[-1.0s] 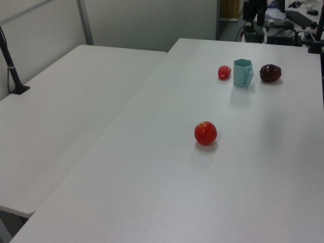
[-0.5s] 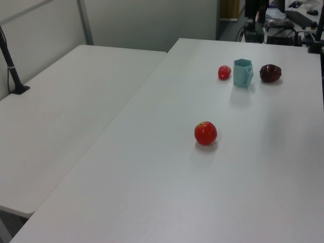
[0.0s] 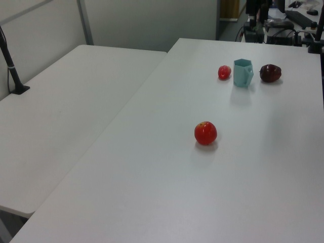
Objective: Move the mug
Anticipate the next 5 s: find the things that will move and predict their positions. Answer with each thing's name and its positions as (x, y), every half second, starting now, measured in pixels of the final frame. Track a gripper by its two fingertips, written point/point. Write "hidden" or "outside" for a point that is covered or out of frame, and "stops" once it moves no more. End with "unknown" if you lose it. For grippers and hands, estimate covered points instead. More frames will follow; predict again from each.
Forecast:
gripper: (265, 20)/(253, 26) (268, 21)/(255, 27) (267, 38)/(249, 41) (262, 53)/(245, 56) (262, 63)/(246, 69) (257, 69)/(243, 74) (256, 71)/(242, 75) (254, 75)/(242, 79) (252, 79)/(242, 81) (250, 79)/(244, 81) (249, 79)/(244, 80)

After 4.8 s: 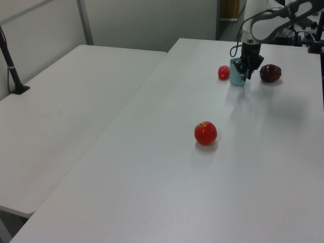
teal hexagonal mug: (239, 71) (239, 71) (237, 68) (231, 65) (231, 62) (232, 74) (236, 88) (238, 97) (240, 105) (245, 107) (245, 107)
gripper: (249, 79)/(244, 80) (248, 79)/(244, 80) (248, 76)/(243, 77) (243, 73)/(239, 74) (242, 69)/(238, 71) (247, 77)/(244, 79) (254, 91)/(252, 94) (256, 98)/(255, 101) (257, 105)/(256, 108) (264, 103)/(259, 114) (262, 68)/(256, 80)

